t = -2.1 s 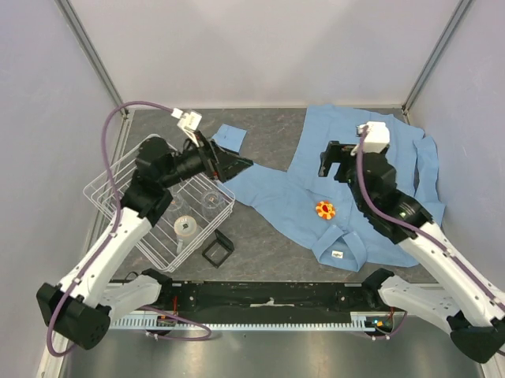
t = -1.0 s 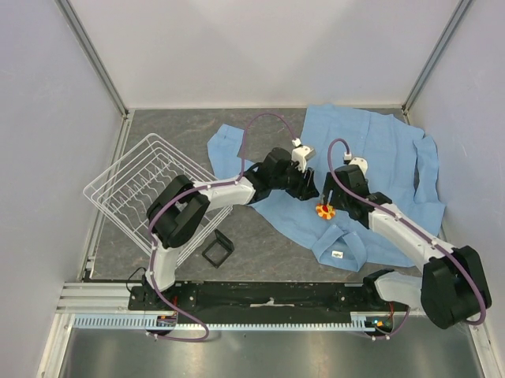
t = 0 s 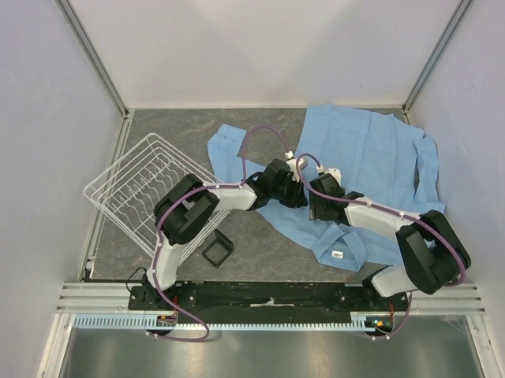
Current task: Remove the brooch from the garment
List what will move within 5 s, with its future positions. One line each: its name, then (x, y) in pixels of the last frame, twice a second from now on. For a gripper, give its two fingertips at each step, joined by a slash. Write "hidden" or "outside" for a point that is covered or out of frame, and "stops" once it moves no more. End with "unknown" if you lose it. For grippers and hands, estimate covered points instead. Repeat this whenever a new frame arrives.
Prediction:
robot's left gripper: (304, 203)/(306, 204) (303, 204)/(305, 204) (303, 204)/(305, 205) (305, 207)/(306, 207) (309, 207)/(310, 208) (311, 207)/(315, 210) (313, 210)/(317, 211) (315, 212)/(315, 213) stops
robot's right gripper: (315, 214)/(332, 213) (321, 209)/(334, 209) (324, 207)/(329, 207) (326, 204)/(328, 205) (330, 206)/(331, 206) (329, 206)/(330, 206) (327, 206)/(327, 206) (324, 204)/(325, 204) stops

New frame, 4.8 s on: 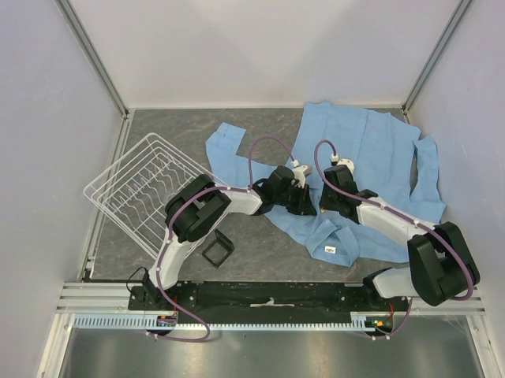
robot's left gripper: (315, 214)/(315, 214) (315, 214)/(315, 214) (315, 214)/(315, 214) (315, 213)/(315, 213) (316, 214)/(316, 214) (315, 213)/(315, 213) (310, 207)/(313, 208) (317, 194)/(320, 195) (314, 198)/(316, 198) (306, 204)/(309, 204) (310, 193)/(317, 202)
robot's right gripper: (324, 201)/(325, 201) (326, 201)/(327, 201) (324, 200)/(326, 200) (326, 199)/(327, 199) (325, 198)/(326, 199) (326, 198)/(327, 199) (326, 200)/(327, 201) (323, 207)/(326, 208) (323, 207)/(327, 208) (318, 187)/(326, 190) (338, 191)/(355, 198)

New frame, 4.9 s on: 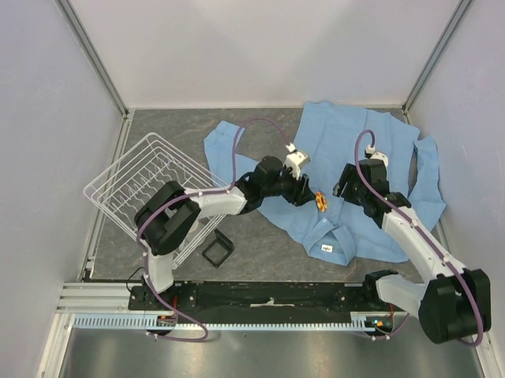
orange and yellow flower brooch: (320, 201) (320, 201) (320, 201) hidden hidden hidden (313, 211) (309, 213) stops
blue shirt: (344, 182) (344, 182) (344, 182) (344, 184) (344, 186) (344, 191) (343, 194) stops
robot's left gripper: (308, 190)/(316, 197) (314, 201)/(316, 215) (319, 195)/(318, 209) (321, 200)/(321, 202) (319, 205)/(319, 205) (319, 209)/(319, 209) (310, 208)/(310, 208) (306, 210)/(306, 210) stops
robot's right gripper: (335, 188)/(351, 194) (343, 197)/(359, 204) (341, 199)/(357, 205) (340, 199)/(356, 205) (333, 200)/(345, 205) (327, 205)/(334, 208) (321, 213)/(327, 215) (318, 215)/(321, 215) (314, 212)/(315, 212) stops

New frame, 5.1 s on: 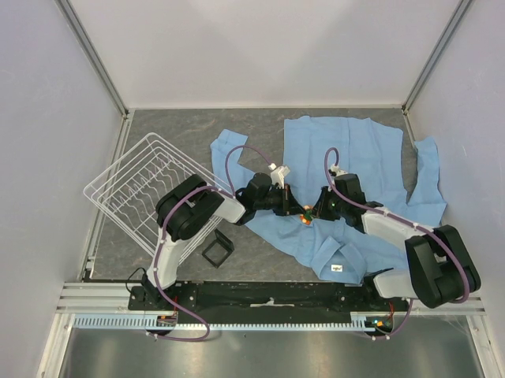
orange and yellow flower brooch: (307, 214) (305, 213) (307, 213) (308, 214) (308, 214) (308, 214) (307, 214) (308, 215) (312, 215) (312, 213) (317, 209)
robot's right gripper: (311, 212)/(311, 212) (310, 209)/(310, 209) (313, 212)/(313, 212) (315, 214)/(317, 215) (313, 214)/(313, 214) (312, 213)/(312, 213) (309, 214)/(309, 214) (310, 216)/(312, 216) (321, 210)/(326, 211) (328, 220)/(331, 221) (329, 226)/(332, 227)

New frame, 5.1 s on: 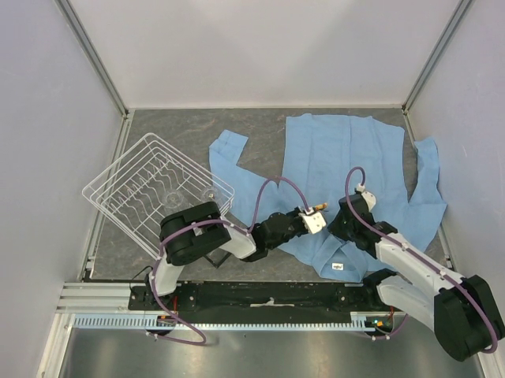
robot's left gripper: (317, 210)/(317, 210) (315, 216)/(315, 216) (312, 214)/(316, 221) (316, 211)/(319, 215) (311, 210)/(317, 218) (314, 212)/(317, 216) (315, 213)/(320, 218) (318, 214)/(320, 217) (320, 215)/(321, 218) (312, 207)/(314, 209) (307, 174)/(310, 176)

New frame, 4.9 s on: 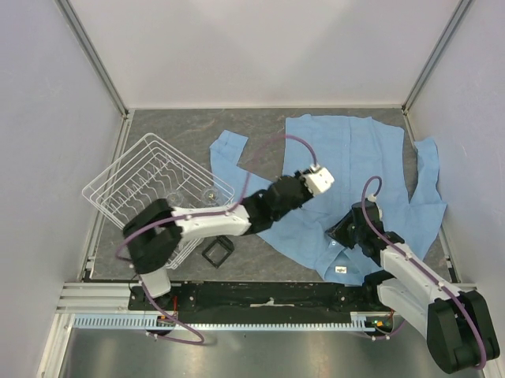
orange and yellow flower brooch: hidden (271, 209) (264, 238) (264, 239) (264, 237) (265, 236) (267, 236) (268, 235) (269, 234) (268, 229) (262, 211)
robot's left gripper: (309, 179)/(312, 181) (277, 204)/(279, 206) (265, 241)/(265, 242) (266, 242)/(266, 243) (267, 241)/(267, 242) (268, 240)/(268, 240) (269, 240)/(269, 240) (270, 238)/(270, 239) (271, 238)/(271, 238) (271, 233)/(271, 234) (265, 206)/(268, 208)
robot's right gripper: (327, 231)/(329, 233) (307, 225)/(315, 225) (286, 236)/(289, 228) (269, 245)/(270, 241) (268, 242)/(269, 239) (269, 236)/(272, 233) (269, 227)/(271, 224) (270, 228)/(271, 226) (271, 229)/(271, 227) (271, 229)/(271, 229) (266, 210)/(266, 210)

